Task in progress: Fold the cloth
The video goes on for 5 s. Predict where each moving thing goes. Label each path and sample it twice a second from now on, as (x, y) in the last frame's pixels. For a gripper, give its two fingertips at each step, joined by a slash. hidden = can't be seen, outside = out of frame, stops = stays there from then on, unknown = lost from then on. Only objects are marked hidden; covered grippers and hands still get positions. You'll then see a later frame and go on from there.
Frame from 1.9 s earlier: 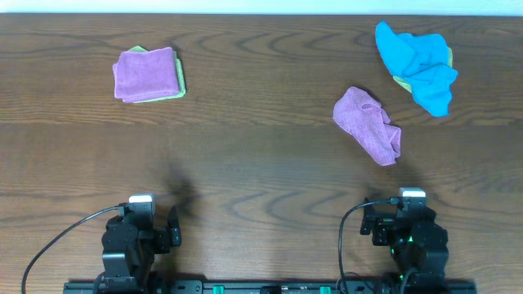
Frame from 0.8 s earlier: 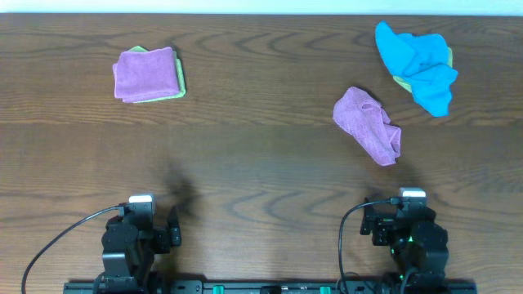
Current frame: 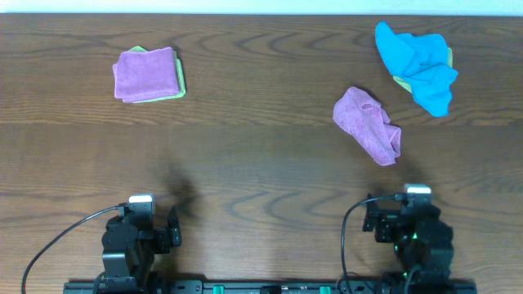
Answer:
purple cloth: (368, 125) (368, 125) (368, 125) (368, 125) (368, 125) (369, 124) (370, 122) (371, 120) (372, 118) (365, 114) (271, 129)
robot's right gripper: (369, 196)/(413, 197) (403, 108)/(455, 113) (372, 91)/(413, 95) (367, 91)/(406, 91) (365, 112)/(401, 100) (367, 106)/(399, 95) (368, 102)/(392, 93) (363, 110)/(385, 105) (378, 104)/(378, 104) (348, 91)/(348, 91) (257, 128)/(257, 128)

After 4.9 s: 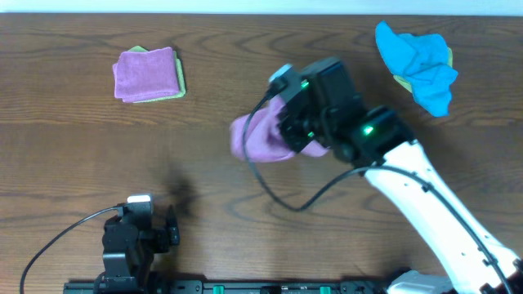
purple cloth: (275, 133) (255, 114) (235, 95) stops
robot's left gripper: (130, 210)/(171, 208) (125, 211)/(166, 208) (127, 210)/(168, 208) (147, 196)/(186, 198) (146, 181)/(181, 171) (173, 143)/(201, 128) (193, 151)/(214, 129) (196, 143)/(214, 120) (207, 142)/(226, 120) (213, 130)/(226, 113) (223, 123)/(223, 122)
robot's right gripper: (273, 120)/(273, 120) (235, 122)/(235, 122) (249, 76)/(282, 53) (269, 85)/(304, 77) (263, 97)/(287, 98) (263, 97)/(282, 101) (263, 102)/(278, 107) (262, 107)/(264, 108) (262, 102)/(262, 102) (262, 97)/(262, 97) (265, 105)/(265, 105)

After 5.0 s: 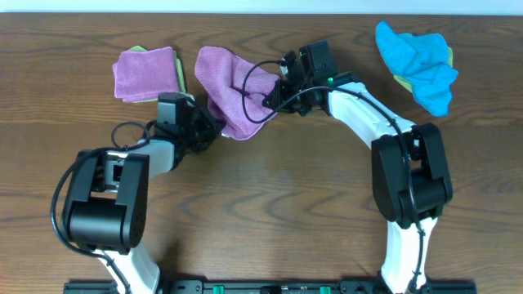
purple cloth: (235, 92) (248, 93) (233, 91) (230, 99) (230, 100) (230, 100) (231, 100) (232, 100) (233, 100) (247, 102) (254, 122)
robot's left gripper: (223, 123)/(223, 122) (214, 99)/(214, 99) (191, 74)/(191, 74) (192, 85)/(192, 85) (193, 86)/(193, 86) (194, 87)/(194, 86) (194, 87)/(194, 87) (195, 88)/(195, 87) (196, 88)/(196, 88) (203, 94)/(203, 93) (209, 142)/(210, 141)
robot's right gripper: (265, 105)/(265, 105) (304, 116)/(310, 116) (295, 116)/(310, 118) (262, 145)/(277, 148) (241, 155)/(255, 160) (236, 148)/(250, 152) (233, 146)/(246, 150) (231, 143)/(242, 146) (246, 144)/(246, 144) (287, 120)/(287, 120) (311, 137)/(311, 137)

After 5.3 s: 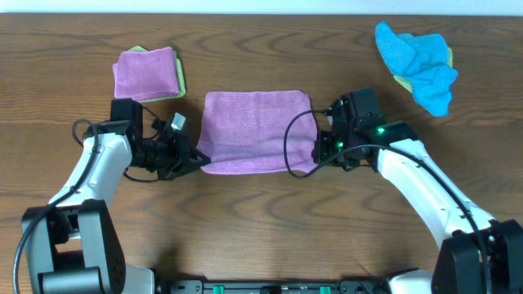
purple cloth: (258, 132) (261, 142) (265, 150) (265, 145) (264, 136) (263, 127) stops
robot's left gripper: (209, 161)/(209, 161) (210, 179)/(211, 179) (217, 191)/(217, 191) (218, 149)/(218, 149) (213, 122)/(214, 122) (217, 114)/(217, 113) (220, 113)/(221, 113) (217, 118)/(219, 117) (214, 109)/(227, 99) (213, 115)/(229, 104) (201, 102)/(222, 93)
robot's right gripper: (314, 154)/(314, 154) (317, 180)/(317, 180) (320, 189)/(320, 189) (321, 151)/(321, 151) (316, 135)/(316, 135) (317, 124)/(317, 124) (317, 122)/(317, 122) (318, 117)/(321, 117) (322, 116)/(334, 116) (329, 113)/(341, 114) (327, 116)/(338, 116)

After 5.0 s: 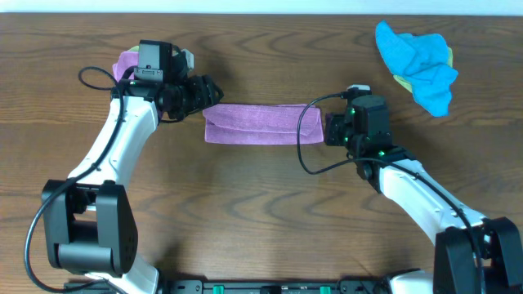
purple cloth: (263, 124) (263, 124) (263, 124) (263, 124) (263, 124) (263, 124) (262, 122) (265, 121) (259, 122) (251, 121) (249, 122)
robot's left gripper: (201, 102)/(222, 93) (225, 111)/(225, 111) (223, 121)/(223, 120) (222, 120)/(223, 120) (222, 120)/(223, 120) (222, 120)/(222, 120) (222, 122)/(222, 122) (231, 125)/(231, 125) (235, 126)/(236, 126) stops
robot's right gripper: (327, 117)/(338, 118) (329, 124)/(347, 132) (322, 134)/(337, 142) (315, 130)/(329, 140) (304, 125)/(317, 134) (307, 126)/(314, 130) (308, 118)/(308, 118) (310, 106)/(310, 106) (284, 111)/(284, 111) (260, 109)/(260, 109) (251, 116)/(251, 116)

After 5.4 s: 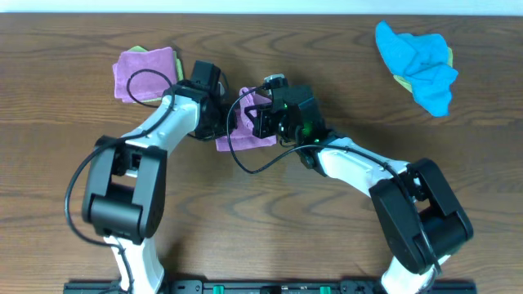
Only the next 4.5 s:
robot's left gripper: (230, 129)/(231, 129) (207, 120)/(208, 120) (194, 123)/(195, 122) (191, 123)/(192, 123) (189, 122)/(190, 122) (180, 119)/(181, 119) (178, 129)/(198, 118) (192, 138)/(218, 118) (209, 150)/(230, 128) (225, 149)/(242, 128)
robot's right gripper: (246, 110)/(246, 110) (238, 114)/(238, 114) (229, 118)/(229, 118) (216, 131)/(228, 127) (205, 143)/(219, 137) (205, 126)/(219, 119) (240, 110)/(267, 105) (313, 126)/(345, 115) (341, 178)/(376, 170) (342, 184)/(377, 178)

